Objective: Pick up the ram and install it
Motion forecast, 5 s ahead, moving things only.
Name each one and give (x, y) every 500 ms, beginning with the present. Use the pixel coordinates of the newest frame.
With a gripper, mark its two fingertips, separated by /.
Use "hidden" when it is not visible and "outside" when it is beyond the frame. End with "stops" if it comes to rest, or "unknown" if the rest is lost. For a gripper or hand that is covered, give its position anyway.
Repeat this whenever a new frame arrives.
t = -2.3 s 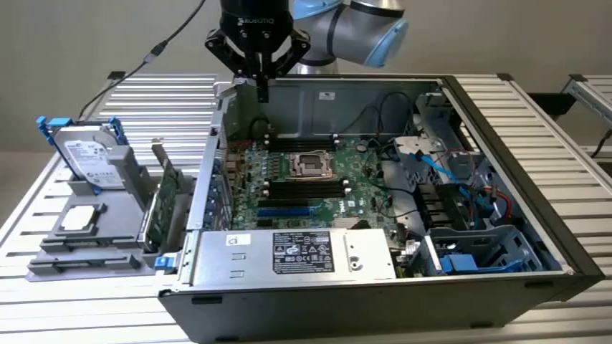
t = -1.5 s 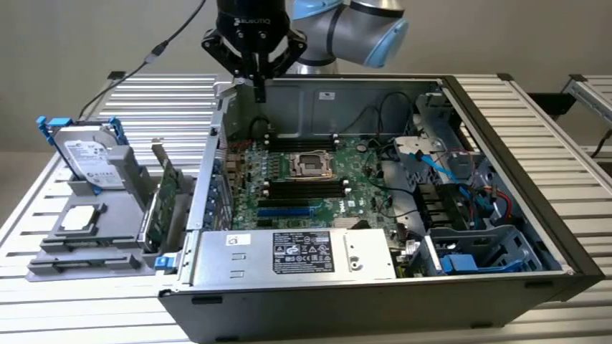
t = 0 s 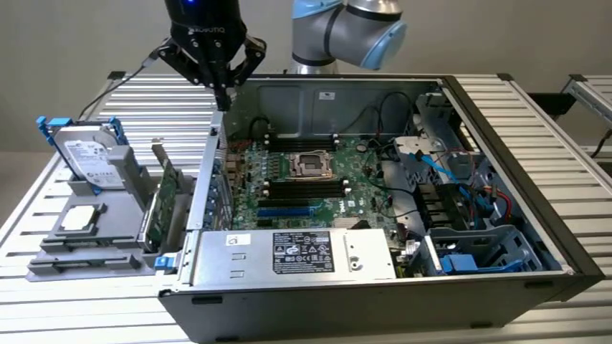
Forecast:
gripper: (225, 106)/(224, 106) (216, 110)/(216, 110) (207, 113)/(206, 113) (197, 117)/(196, 117) (185, 121)/(185, 121) (173, 125)/(172, 125) (159, 129)/(158, 129) (145, 134)/(144, 134) (131, 138)/(130, 138) (117, 143)/(116, 143) (105, 148)/(105, 148)

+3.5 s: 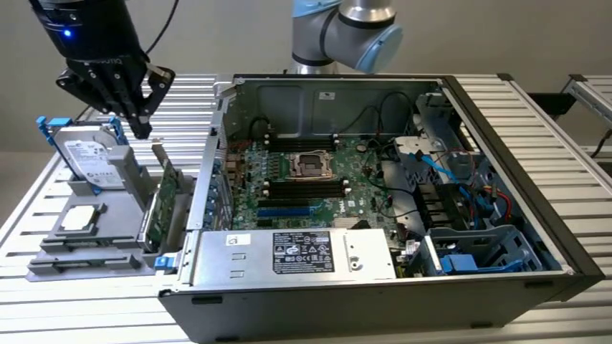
gripper: (145, 134)/(144, 134) (131, 138)/(130, 138) (117, 143)/(116, 143) (105, 148)/(105, 148) (94, 154)/(94, 154) (84, 161)/(83, 161) (73, 167)/(72, 167) (63, 176)/(63, 176) (58, 182)/(57, 182) stops

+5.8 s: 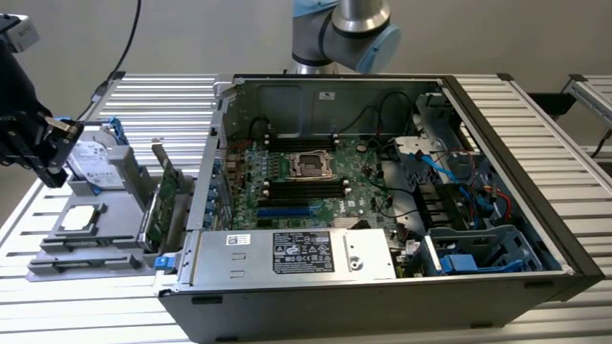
gripper: (57, 182)/(57, 182) (57, 183)/(56, 183) (57, 185)/(56, 185) (57, 186)/(56, 186) (57, 188)/(57, 188) (58, 190)/(57, 190) stops

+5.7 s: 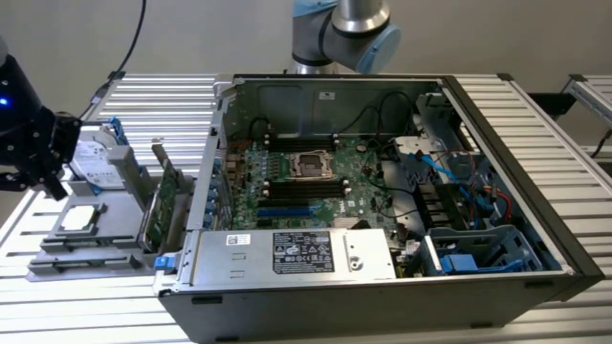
gripper: (56, 196)/(56, 196) (57, 197)/(56, 198) (57, 199)/(57, 199) (58, 200)/(58, 200) (59, 201)/(58, 201) (59, 202)/(59, 203) (60, 203)/(59, 204) (63, 198)/(55, 210) (63, 207)/(55, 219) (63, 218)/(55, 231) (64, 226)/(56, 239)

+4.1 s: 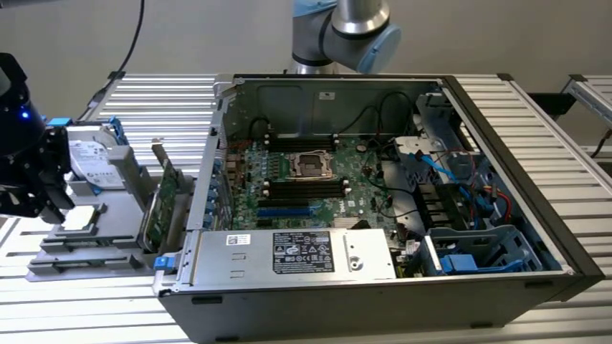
gripper: (63, 209)/(55, 222) (63, 220)/(55, 233) (65, 227)/(57, 240) (68, 232)/(61, 245) (70, 236)/(65, 249) (73, 241)/(68, 254) (76, 246)/(71, 258) (78, 249)/(74, 262) (80, 252)/(76, 265) (82, 255)/(78, 268) (84, 257)/(80, 269)

